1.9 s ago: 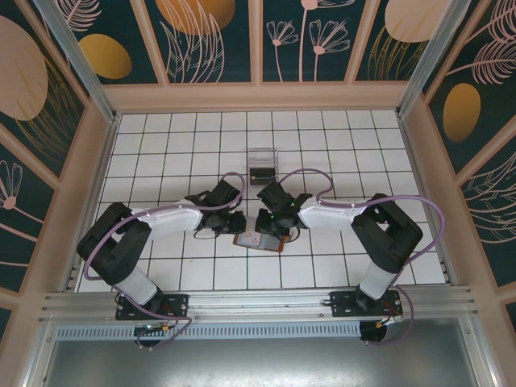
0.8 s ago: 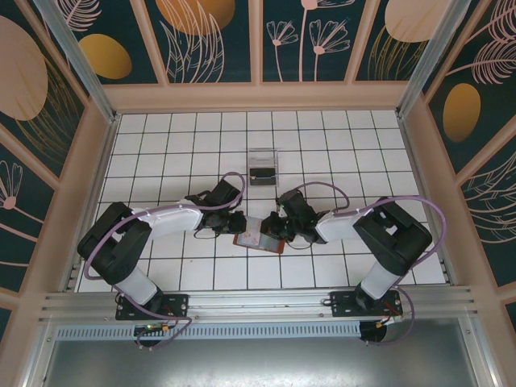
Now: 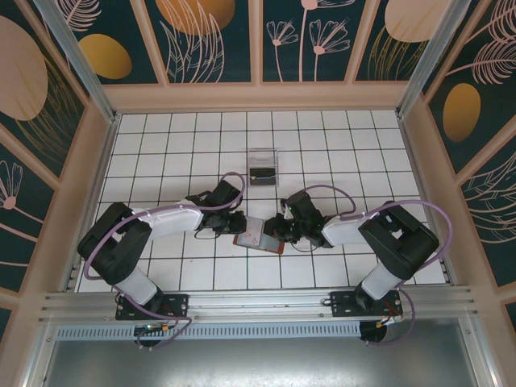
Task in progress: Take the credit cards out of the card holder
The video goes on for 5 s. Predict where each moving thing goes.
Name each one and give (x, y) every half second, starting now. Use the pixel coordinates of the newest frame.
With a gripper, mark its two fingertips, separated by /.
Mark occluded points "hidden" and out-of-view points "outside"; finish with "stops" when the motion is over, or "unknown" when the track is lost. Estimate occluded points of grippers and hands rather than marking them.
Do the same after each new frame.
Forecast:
robot's right gripper: (260, 236)/(263, 236) (258, 235)/(261, 236) (256, 226)/(260, 226) (254, 232)/(258, 232) (255, 232)/(259, 232) (257, 233)/(261, 234) (256, 234)/(259, 234) (257, 234)/(258, 234) (263, 235)/(263, 235) (258, 235)/(260, 235) (264, 234)/(264, 234)

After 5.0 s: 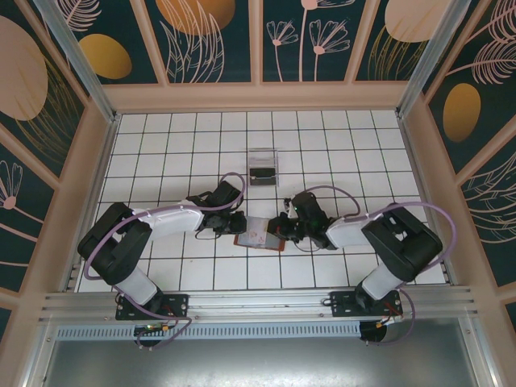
pale pink credit card: (257, 231) (261, 209) (265, 186) (268, 164) (265, 162) stops
robot's left gripper: (244, 227)/(247, 226) (243, 227)/(247, 226) (239, 228)/(245, 227) (237, 219)/(244, 218) (225, 213)/(232, 212) (223, 215)/(230, 214) (223, 215)/(229, 214) (223, 215)/(229, 214) (223, 215)/(229, 214) (227, 223)/(232, 222) (229, 223)/(234, 222)
robot's right gripper: (264, 234)/(264, 234) (272, 224)/(273, 223) (268, 184)/(268, 184) (270, 166)/(270, 166) (260, 156)/(260, 155) (260, 166)/(260, 166) (261, 169)/(260, 165) (259, 161)/(258, 156) (257, 153)/(256, 147) (263, 151)/(264, 144) (260, 178)/(262, 172)

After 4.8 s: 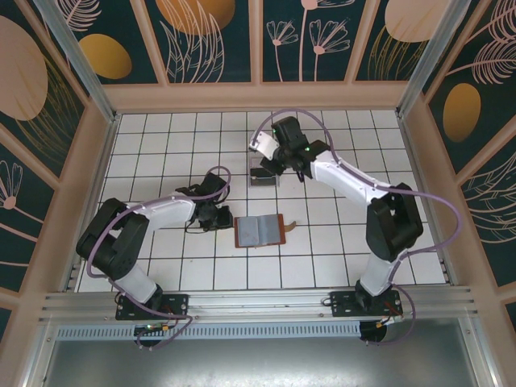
robot's left gripper: (229, 223)/(233, 222) (230, 222)/(235, 222) (229, 216)/(234, 216) (218, 216)/(223, 216) (216, 217)/(221, 216) (217, 217)/(221, 217) (219, 217)/(224, 216) (224, 211)/(228, 210) (225, 209)/(230, 209) stops
robot's right gripper: (260, 166)/(261, 160) (263, 187)/(265, 183) (253, 213)/(257, 212) (234, 235)/(238, 234) (235, 239)/(240, 237) (238, 236)/(244, 235) (247, 236)/(255, 234) (254, 237)/(265, 233) (263, 237)/(274, 232) (275, 239)/(288, 235) (274, 241)/(289, 237)

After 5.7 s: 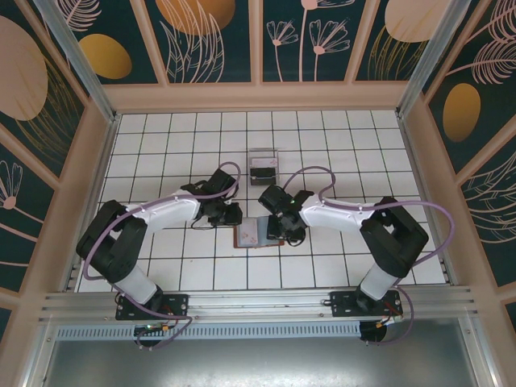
robot's right gripper: (270, 244)/(280, 242) (267, 235)/(280, 233) (255, 225)/(259, 224) (250, 232)/(253, 231) (250, 234)/(255, 233) (251, 232)/(256, 232) (255, 234)/(259, 234) (253, 232)/(258, 232) stops

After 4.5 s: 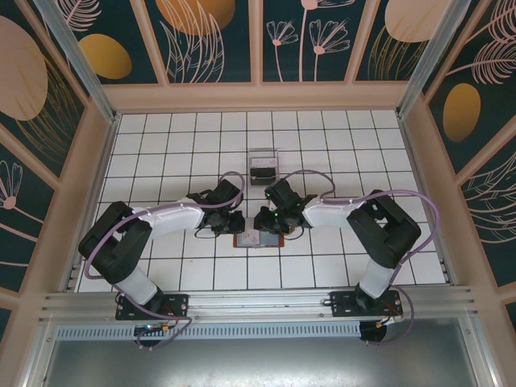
pale pink credit card: (251, 231) (249, 231) (248, 231) (249, 231) (256, 231) (264, 231) (273, 228) (271, 206) (270, 179) (268, 169) (263, 160)
robot's right gripper: (253, 233)/(256, 233) (254, 234)/(255, 234) (252, 233)/(253, 233) (253, 233)/(254, 233) (261, 233)/(261, 233) (268, 232)/(269, 232) (275, 229)/(276, 229) (271, 207)/(271, 206) (271, 184)/(271, 184) (268, 174)/(268, 173) (262, 159)/(262, 159)

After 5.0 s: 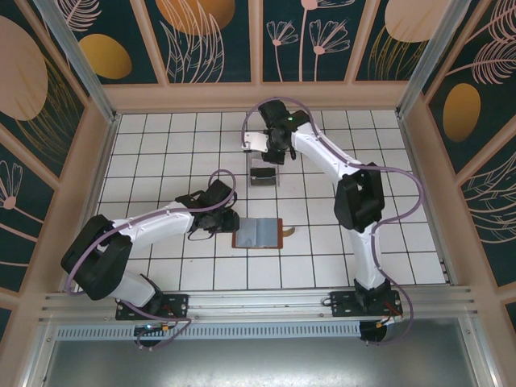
robot's left gripper: (231, 223)/(239, 222) (231, 224)/(239, 224) (233, 224)/(240, 223) (233, 223)/(241, 222) (231, 221)/(238, 220) (223, 210)/(231, 209) (214, 209)/(222, 207) (206, 210)/(213, 209) stops
robot's right gripper: (262, 159)/(262, 159) (260, 164)/(260, 164) (261, 168)/(260, 163) (261, 158)/(259, 152) (256, 159)/(256, 152) (251, 183)/(254, 177) (251, 204)/(253, 202) (236, 232)/(241, 231) (232, 238)/(238, 236) (237, 239)/(243, 237) (246, 238)/(256, 234)

